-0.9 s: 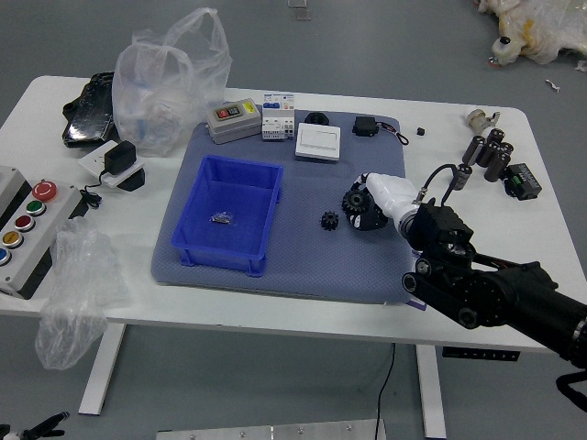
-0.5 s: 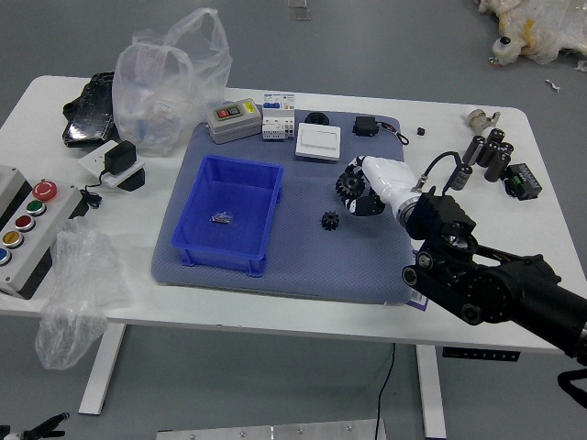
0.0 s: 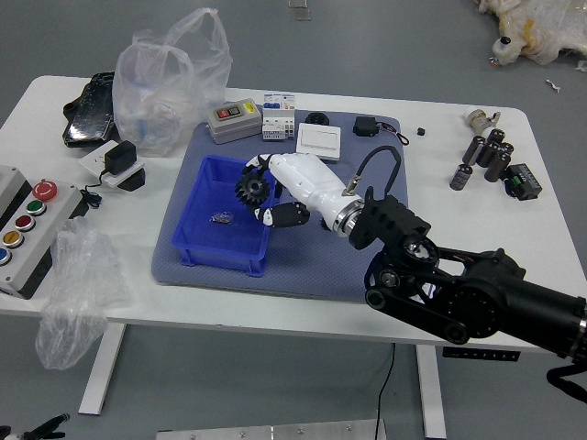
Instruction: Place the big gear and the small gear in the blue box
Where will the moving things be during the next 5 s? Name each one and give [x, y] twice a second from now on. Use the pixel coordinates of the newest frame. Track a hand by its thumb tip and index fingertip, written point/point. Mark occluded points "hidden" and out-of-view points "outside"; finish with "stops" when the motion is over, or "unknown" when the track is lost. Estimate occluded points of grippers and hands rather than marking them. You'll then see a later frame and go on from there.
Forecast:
big black gear: [252, 190] [248, 224] [231, 236] [224, 241] stops
small black gear: [330, 220] hidden hidden [330, 220] [330, 220] [330, 220] [330, 221] [290, 187] [253, 225] [249, 242] [249, 243]
right robot hand: [253, 207]/[246, 170] [254, 242]/[238, 205] [249, 239]/[232, 196] [275, 210]/[265, 161] [318, 217]/[314, 168] [326, 236]/[323, 201] [326, 235]/[326, 209] [288, 201]/[287, 173] [256, 229]/[247, 202] [250, 221]/[236, 177] [321, 155]/[324, 120]

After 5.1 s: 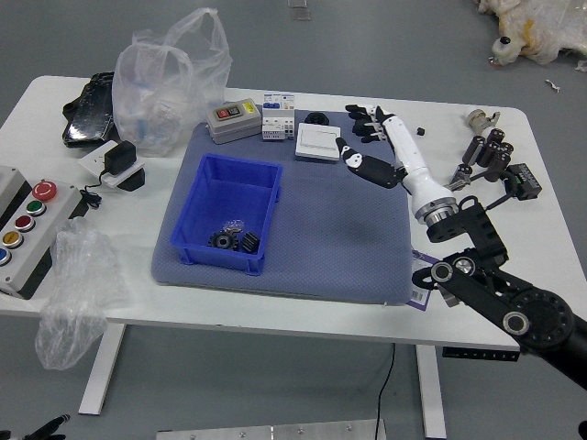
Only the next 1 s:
right robot hand: [338, 139]/[347, 107] [464, 159]/[480, 121] [497, 113]/[514, 92]

